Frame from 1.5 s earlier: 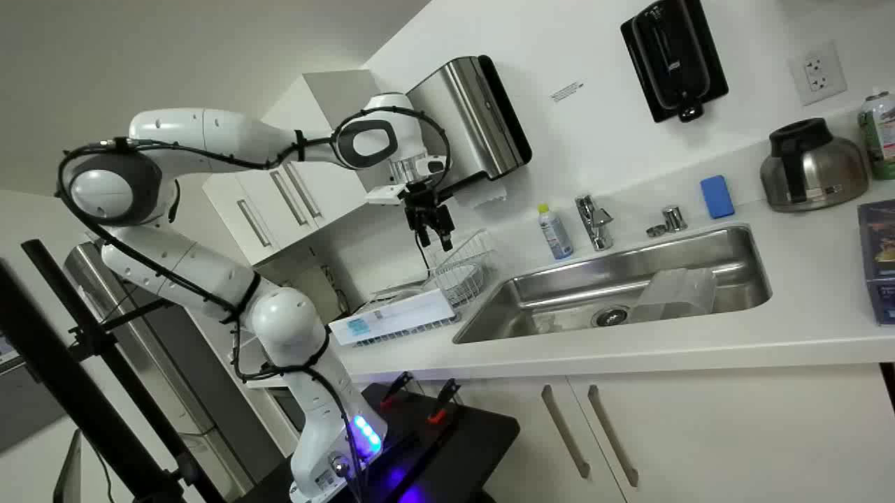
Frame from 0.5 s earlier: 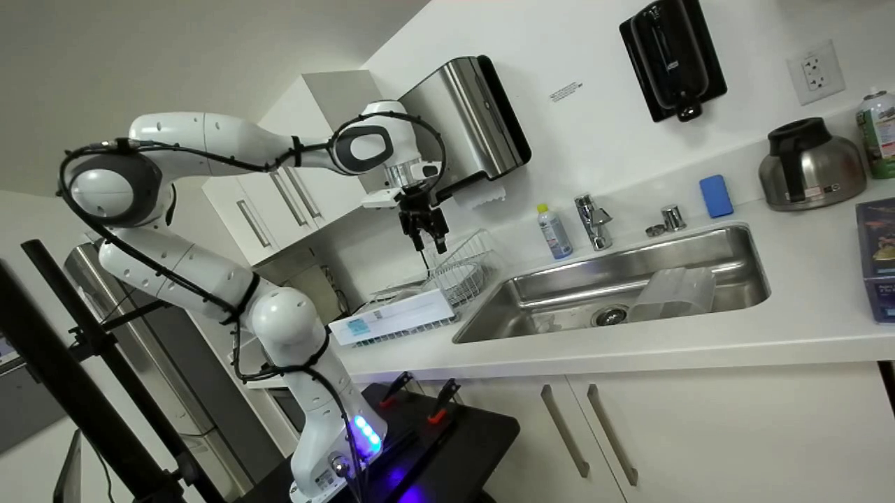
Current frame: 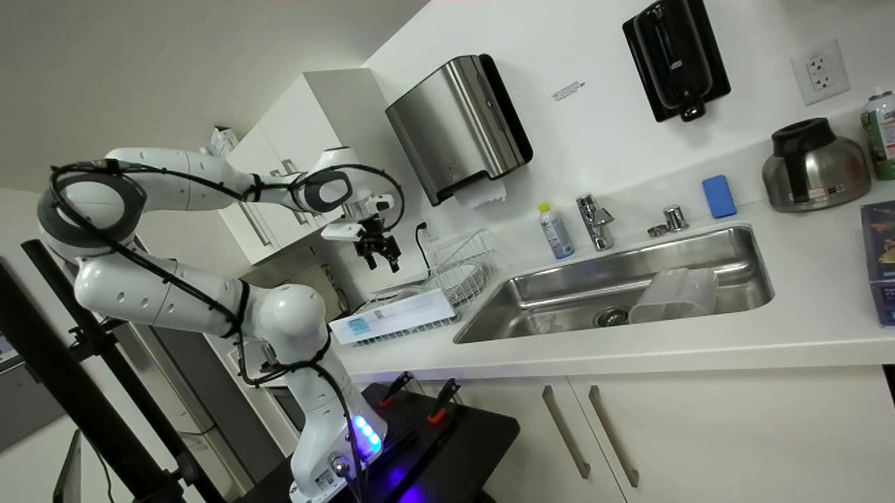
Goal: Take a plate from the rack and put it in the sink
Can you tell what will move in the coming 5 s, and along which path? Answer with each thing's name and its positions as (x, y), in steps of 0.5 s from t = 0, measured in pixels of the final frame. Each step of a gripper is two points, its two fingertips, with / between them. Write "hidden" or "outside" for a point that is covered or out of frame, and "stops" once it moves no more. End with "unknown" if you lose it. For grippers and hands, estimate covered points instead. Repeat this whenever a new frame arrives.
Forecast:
gripper: (397, 270)/(376, 268) (375, 268)/(355, 265) (364, 273)/(346, 266) (350, 281)/(337, 269) (351, 282)/(340, 268) (358, 282)/(355, 263) (370, 283)/(370, 263) (376, 287)/(376, 267) (382, 292)/(383, 273) stops

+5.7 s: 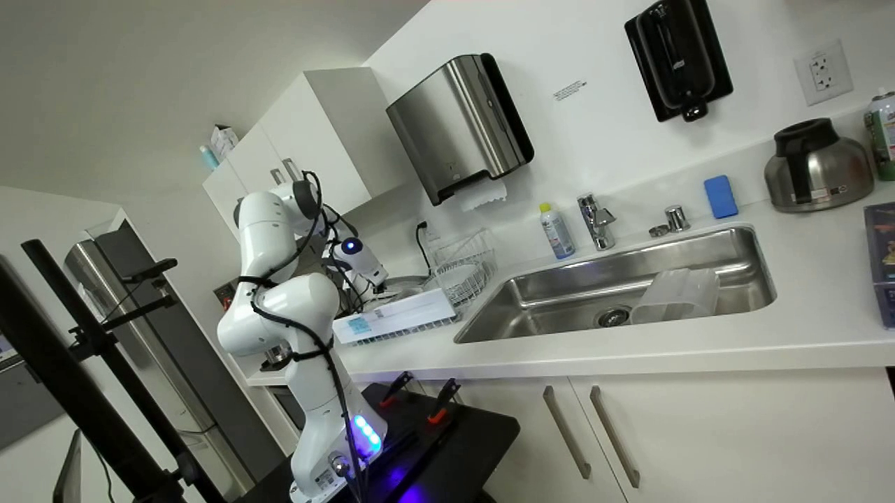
white plate with patterned rim: (400, 285) (399, 275) (398, 260) (397, 254) (398, 255) (402, 256) (416, 257) (415, 256) (432, 243) (459, 236) (485, 241)
gripper: (385, 290)/(385, 287) (383, 281)/(383, 279) (381, 262)/(381, 260) (384, 260)/(384, 258) (381, 263)/(381, 261) (379, 264)/(379, 261) (396, 265)/(396, 262) (392, 266)/(392, 263) (408, 250)/(408, 246) (435, 237)/(435, 234) (462, 242)/(462, 238)

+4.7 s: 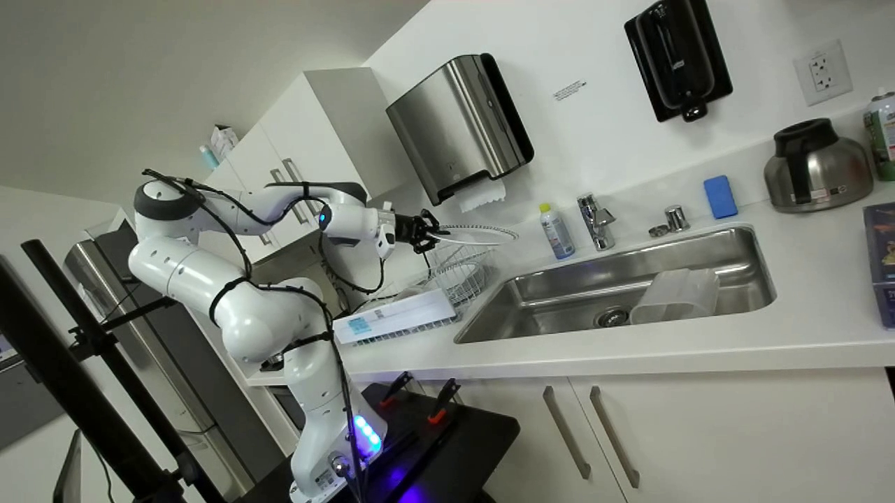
white plate with patterned rim: (473, 236) (497, 245) (521, 256) (547, 268) (568, 284) (581, 295) (591, 304) (600, 313) (601, 316) stops
gripper: (448, 238)/(449, 235) (471, 245)/(472, 242) (493, 253)/(494, 250) (521, 263)/(522, 260) (542, 279)/(543, 276) (551, 292)/(553, 289) (550, 298)/(551, 295) (545, 304)/(553, 289) (535, 306)/(547, 281) (506, 289)/(518, 264) (476, 284)/(486, 260)

